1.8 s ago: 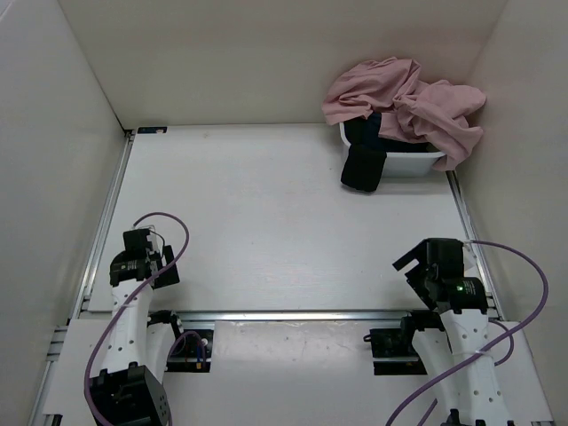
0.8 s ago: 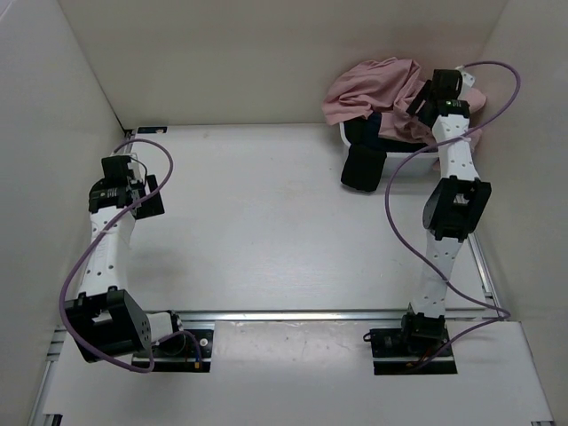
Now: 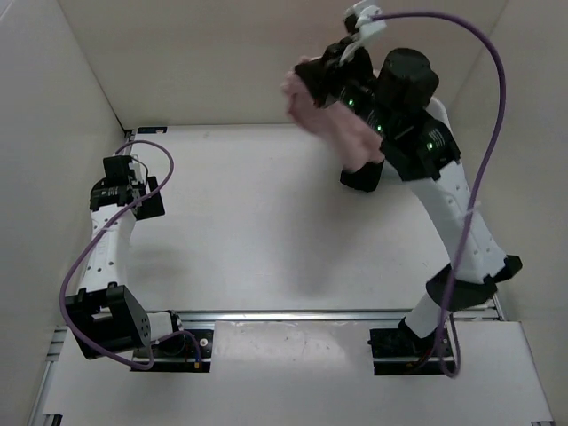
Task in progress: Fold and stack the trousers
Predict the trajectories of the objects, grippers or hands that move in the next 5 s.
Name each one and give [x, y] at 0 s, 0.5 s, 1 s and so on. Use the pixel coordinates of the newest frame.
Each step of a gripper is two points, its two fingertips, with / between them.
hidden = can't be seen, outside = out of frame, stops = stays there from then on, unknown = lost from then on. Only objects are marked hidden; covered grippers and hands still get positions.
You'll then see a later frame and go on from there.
pink trousers: [342, 122] [294, 201] [270, 208] [255, 236] [250, 247] [249, 246] [242, 234] [225, 230] [217, 245] [228, 243] [286, 256]
robot's left gripper: [125, 219]/[156, 212] [115, 199]/[147, 192] [115, 201]/[146, 194] [115, 201]/[147, 193] [205, 167]/[233, 175] [301, 198]/[321, 214] [303, 195]/[303, 195] [157, 131]/[157, 131] [150, 224]/[150, 224] [122, 220]/[122, 220] [143, 245]/[154, 244]
robot's right gripper: [302, 62]/[302, 62] [286, 95]/[286, 95] [298, 134]/[298, 134] [222, 194]/[236, 171] [334, 164]/[366, 161] [389, 187]/[422, 203] [384, 193]/[417, 208] [322, 205]/[351, 210] [274, 186]/[297, 194] [299, 213]/[299, 213] [380, 248]/[398, 262]

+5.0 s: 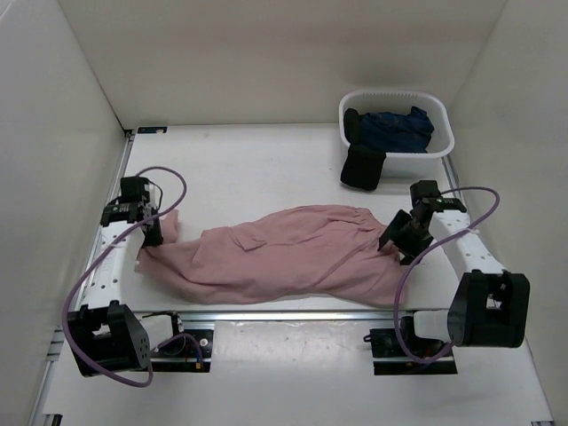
pink trousers: [286, 256] [279, 261] [282, 260] [286, 259] [287, 237] [280, 192] [278, 205] [284, 223] [287, 225] [292, 242] [293, 257]
robot's left gripper: [144, 245]/[154, 244] [121, 255]/[150, 248] [134, 235]/[162, 229] [103, 258]/[132, 247] [129, 254]/[137, 252] [109, 172]/[109, 172] [135, 257]/[135, 257] [137, 271]/[137, 271] [129, 268]/[129, 268] [113, 269]/[116, 269] [88, 265]/[116, 257]
robot's right gripper: [380, 248]/[398, 262] [356, 193]/[382, 203] [326, 213]/[348, 218] [336, 221]/[336, 221] [352, 189]/[352, 189] [371, 94]/[371, 94] [392, 232]/[416, 248] [402, 248]/[422, 271] [408, 256]/[408, 256] [442, 269]/[442, 269] [447, 273]/[457, 300]

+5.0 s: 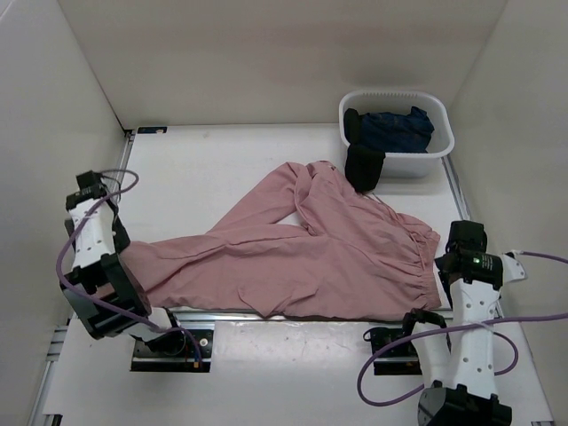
pink trousers: [293, 256] [290, 257] [285, 258] [280, 260] [280, 260] [280, 260] [278, 261] [272, 261] stops
robot's left gripper: [88, 265]/[116, 256] [105, 271]/[130, 266] [111, 247]/[111, 247] [91, 239]/[117, 233] [87, 266]/[115, 259] [216, 177]/[242, 184] [246, 213]/[247, 213] [203, 148]/[203, 148] [183, 247]/[204, 257] [152, 157]/[180, 156] [189, 216]/[189, 216]
robot's right gripper: [447, 273]/[457, 300] [423, 263]/[436, 287] [415, 295]/[417, 299] [414, 284]/[429, 303] [431, 259]/[450, 281] [415, 219]/[433, 237] [409, 239]/[416, 246] [413, 246]/[413, 246] [413, 250]/[413, 250] [414, 250]/[414, 250] [410, 216]/[428, 233]

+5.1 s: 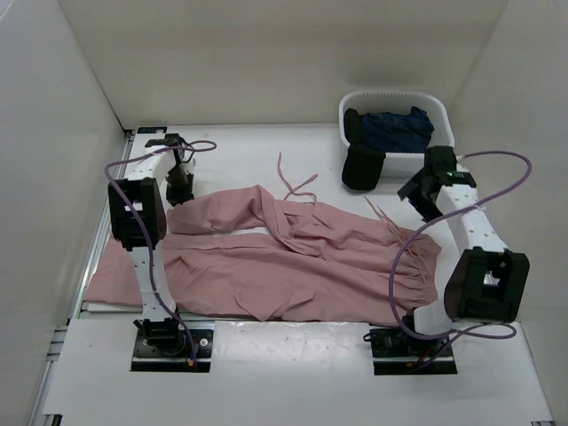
robot's left gripper: [187, 214]/[187, 214] [169, 240]/[170, 240] [165, 278]/[193, 280] [188, 239]/[214, 240] [226, 247]/[232, 247] [211, 237]/[211, 237] [189, 200]/[189, 200] [189, 234]/[216, 243] [179, 203]/[201, 205] [154, 224]/[154, 224] [101, 215]/[129, 209]
robot's right gripper: [405, 201]/[423, 218] [388, 223]/[403, 239] [396, 232]/[396, 232] [402, 215]/[402, 215] [407, 216]/[407, 216] [408, 215]/[408, 215] [407, 216]/[407, 216] [405, 221]/[405, 221] [406, 221]/[406, 221] [407, 226]/[407, 226] [406, 226]/[406, 226]

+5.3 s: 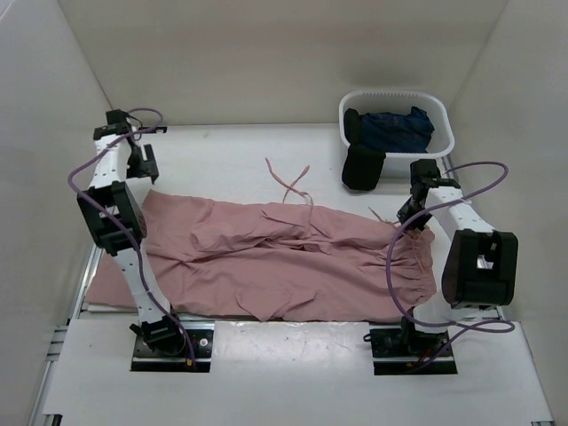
pink trousers: [262, 260] [262, 259] [264, 249] [263, 264] [264, 270] [264, 269] [262, 271] [257, 278] stops
robot's left gripper: [124, 189]/[151, 183] [158, 204]/[159, 204] [130, 160]/[130, 160] [132, 294]/[132, 294] [126, 283]/[126, 283] [118, 270]/[118, 270] [100, 267]/[100, 267] [117, 327]/[117, 327] [64, 268]/[94, 255] [98, 305]/[127, 297] [95, 289]/[122, 279]
robot's right gripper: [407, 227]/[407, 227] [407, 211]/[407, 211] [418, 196]/[418, 196] [402, 273]/[413, 288] [417, 249]/[428, 268] [411, 265]/[411, 265] [414, 269]/[414, 269] [409, 298]/[409, 298] [424, 260]/[438, 279] [399, 275]/[410, 286] [402, 278]/[409, 286]

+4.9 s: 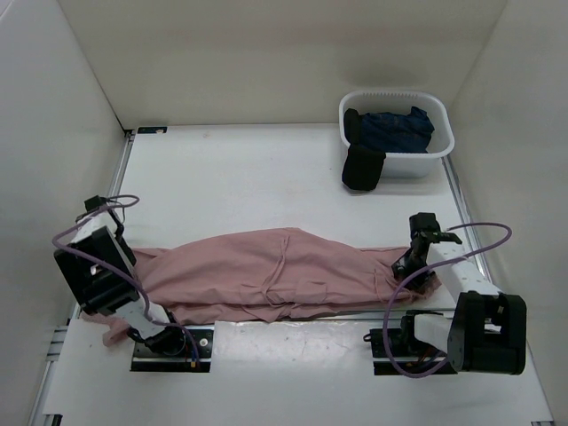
pink trousers: [257, 280] [257, 280] [259, 278] [260, 275] [259, 275] [257, 275] [267, 248] [272, 234] [272, 234] [269, 234] [265, 237]
robot's left gripper: [91, 287]/[120, 277] [114, 289]/[118, 287] [108, 250]/[108, 250] [100, 257]/[125, 253] [99, 279]/[130, 272] [101, 296]/[131, 302] [121, 240]/[147, 248] [121, 229]/[150, 224] [137, 247]/[160, 236] [146, 242]/[146, 242] [119, 226]/[120, 226]
robot's right gripper: [398, 276]/[407, 286] [404, 277]/[411, 286] [415, 277]/[421, 285] [416, 268]/[431, 284] [421, 254]/[439, 276] [401, 278]/[418, 302] [414, 264]/[417, 270] [421, 247]/[429, 258] [422, 248]/[430, 260] [421, 248]/[435, 269] [417, 250]/[434, 275]

